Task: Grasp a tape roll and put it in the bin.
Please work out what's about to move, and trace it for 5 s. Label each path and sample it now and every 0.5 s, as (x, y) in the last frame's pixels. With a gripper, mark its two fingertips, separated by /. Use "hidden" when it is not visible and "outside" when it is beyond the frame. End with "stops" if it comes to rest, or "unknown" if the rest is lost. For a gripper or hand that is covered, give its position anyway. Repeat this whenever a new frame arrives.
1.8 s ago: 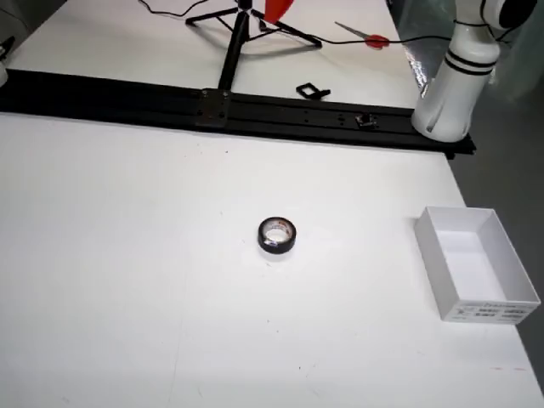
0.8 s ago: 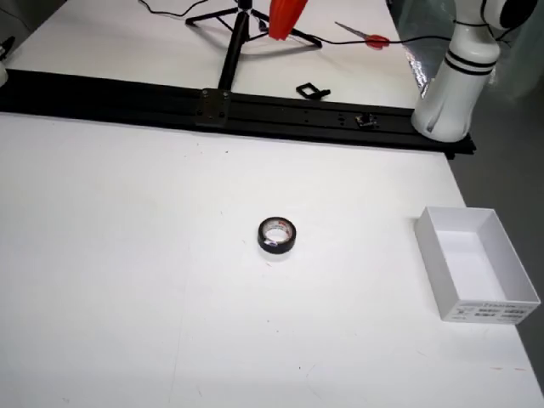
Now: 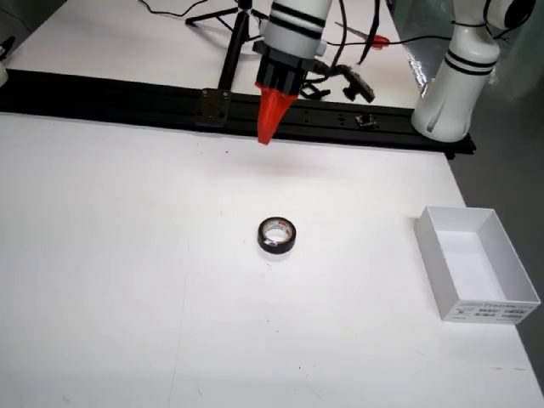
black tape roll: (277, 235) (277, 235) (277, 235) (277, 235) (277, 235) (277, 235) (277, 235) (277, 235) (277, 240) (277, 247) (278, 251)
gripper: (264, 138)/(272, 125) (269, 199)/(274, 178) (278, 214)/(281, 193) (282, 215)/(283, 194) (280, 217)/(281, 197) (271, 220)/(273, 200) (265, 226)/(267, 206) (265, 233)/(267, 212) (273, 236)/(273, 214) (277, 233)/(277, 218) (281, 227)/(281, 227)

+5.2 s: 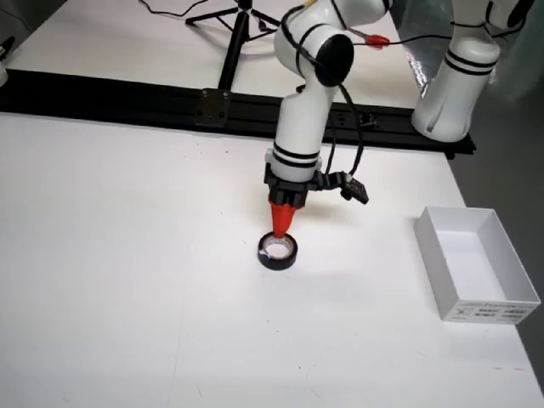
black tape roll: (278, 251) (286, 230) (360, 206) (451, 190) (514, 178) (538, 176) (519, 197) (462, 242) stops
gripper: (281, 226)/(281, 225) (283, 206)/(283, 206) (352, 177)/(352, 176) (444, 163)/(443, 162) (504, 151)/(503, 151) (528, 148)/(526, 148) outside/(513, 150) (524, 162)/(503, 155) (424, 159)/(423, 159) (319, 146)/(319, 146) (261, 119)/(261, 119)

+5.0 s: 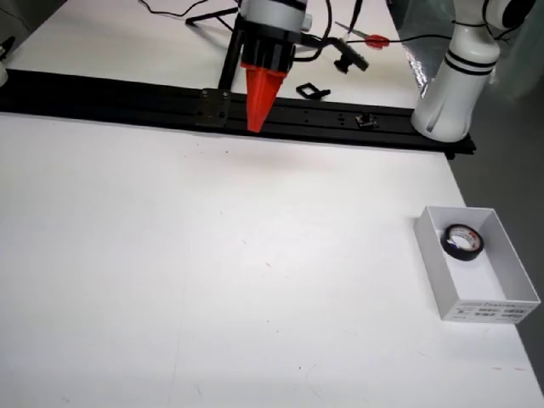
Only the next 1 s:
gripper: (261, 119)/(261, 119) (242, 86)/(242, 86) (234, 67)/(234, 67)

